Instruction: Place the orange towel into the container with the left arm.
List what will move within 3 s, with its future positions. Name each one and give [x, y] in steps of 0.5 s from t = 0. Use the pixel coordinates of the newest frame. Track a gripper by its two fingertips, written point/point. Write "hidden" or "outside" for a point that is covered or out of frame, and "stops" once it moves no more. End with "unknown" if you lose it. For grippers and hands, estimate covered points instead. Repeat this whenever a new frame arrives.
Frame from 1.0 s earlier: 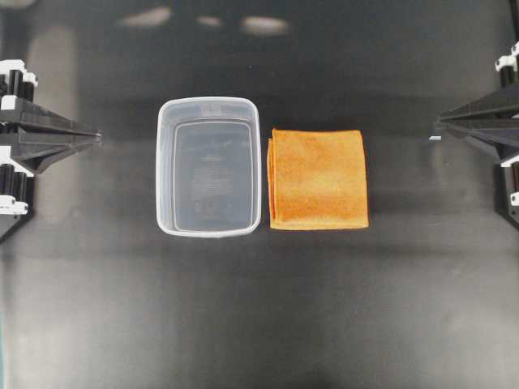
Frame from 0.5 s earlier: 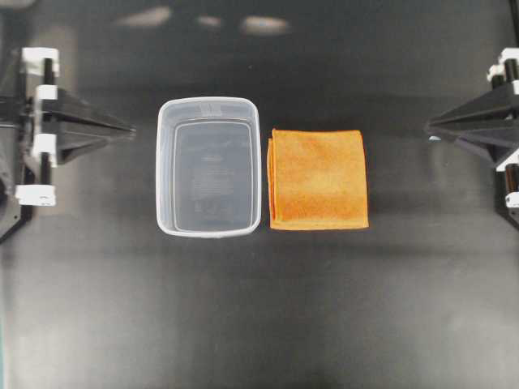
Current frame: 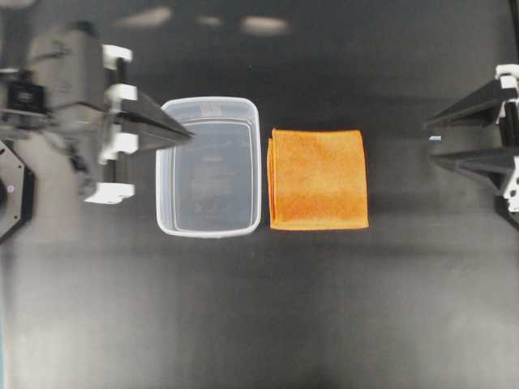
orange towel: [318, 180] [318, 180] [318, 180] [318, 182] [318, 184] [276, 177] [223, 167]
left gripper: [192, 134]/[191, 139] [261, 114]/[266, 174] [317, 137]/[314, 189] [317, 151]/[314, 190] [316, 166]/[314, 192] [273, 161]/[271, 179] [219, 151]/[217, 161]
right gripper: [424, 124]/[431, 159] [427, 119]/[432, 165] [442, 107]/[447, 155] [443, 108]/[448, 156] stops

